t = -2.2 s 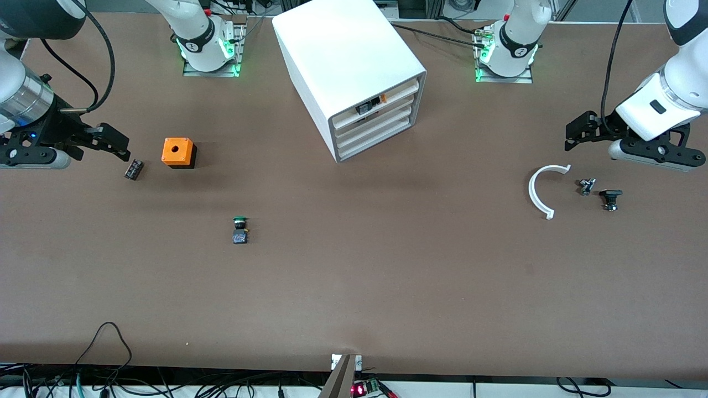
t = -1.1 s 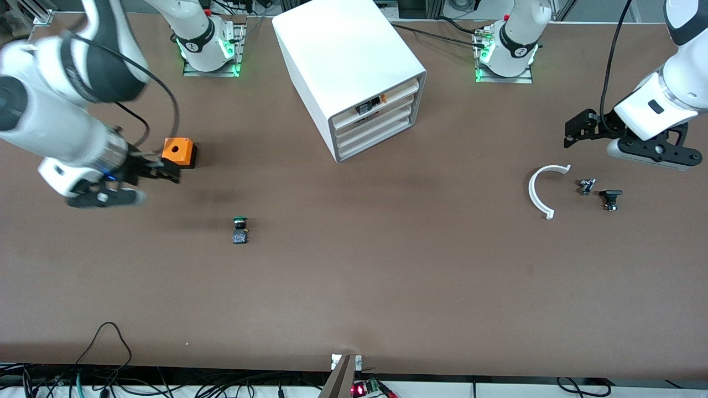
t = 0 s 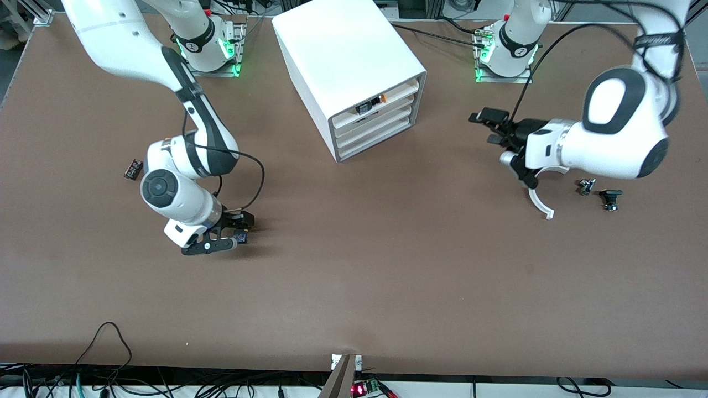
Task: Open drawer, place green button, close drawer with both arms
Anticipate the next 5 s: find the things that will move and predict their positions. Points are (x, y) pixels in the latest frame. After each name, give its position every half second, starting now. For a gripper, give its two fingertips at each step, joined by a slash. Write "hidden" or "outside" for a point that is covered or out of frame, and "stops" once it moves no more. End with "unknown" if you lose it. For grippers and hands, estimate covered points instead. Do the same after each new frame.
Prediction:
green push button: (240, 230) (240, 230) (240, 230) (236, 232) (223, 228) (246, 214) (287, 202) (335, 188) (379, 174) (400, 170) (400, 174)
white drawer: (357, 102) (357, 102) (357, 102) (357, 102) (357, 102) (357, 102) (368, 118) (383, 140) (389, 149) stops
robot's left gripper: (470, 118)/(486, 138) (432, 132)/(435, 150) (406, 125)/(406, 140) (399, 119)/(399, 130) (392, 114)/(392, 122) (388, 116)/(388, 118) (400, 135)/(400, 137) (418, 161)/(419, 163) (431, 167)/(433, 178) (465, 172)/(477, 188) (488, 173)/(518, 187)
robot's right gripper: (217, 231)/(247, 227) (224, 236)/(252, 232) (231, 236)/(243, 235) (228, 239)/(241, 238) (215, 233)/(229, 233) (236, 219)/(251, 222) (276, 204)/(290, 210) (330, 191)/(341, 199) (370, 173)/(380, 183) (392, 169)/(400, 178) (391, 169)/(404, 185)

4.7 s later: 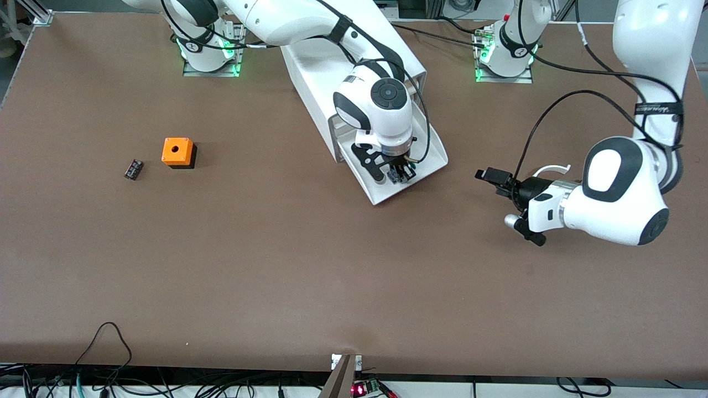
green push button: (400, 171) (400, 175) (400, 175) (400, 175) (400, 175) (400, 175) (400, 175) (400, 175) (400, 175) (389, 160) (375, 137)
white drawer: (389, 149) (389, 149) (389, 149) (389, 149) (389, 149) (389, 149) (389, 149) (389, 149) (389, 149) (379, 135) (364, 112)
robot's left gripper: (476, 174)/(494, 189) (498, 174)/(532, 187) (529, 185)/(570, 197) (489, 200)/(527, 198) (442, 210)/(474, 199) (413, 206)/(441, 194) (402, 196)/(428, 185) (400, 197)/(426, 187) (398, 196)/(424, 186) (385, 184)/(411, 173) (368, 162)/(393, 151)
robot's right gripper: (393, 170)/(401, 179) (388, 170)/(404, 191) (337, 184)/(365, 204) (255, 214)/(289, 228) (187, 202)/(223, 211) (120, 168)/(159, 171) (91, 137)/(131, 138) (87, 128)/(128, 129) (79, 125)/(121, 127) (69, 129)/(113, 130) (64, 136)/(109, 138)

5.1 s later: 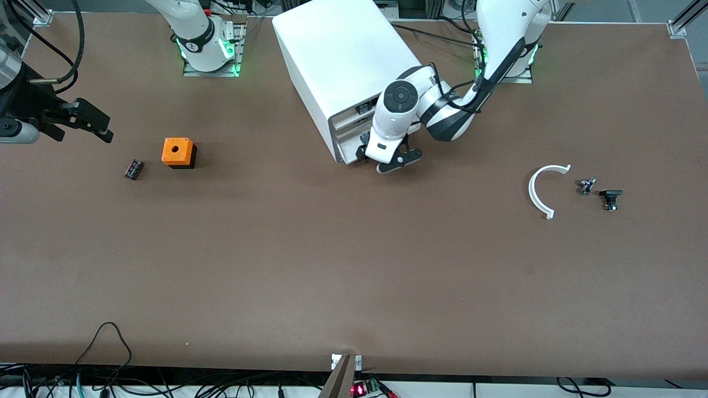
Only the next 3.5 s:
robot's left gripper: (366, 160)/(391, 149) (361, 150)/(387, 141) (359, 147)/(385, 137) (371, 151)/(398, 142) (417, 165)/(452, 161) (476, 171)/(517, 175) (547, 163)/(589, 172) (563, 160)/(605, 168)

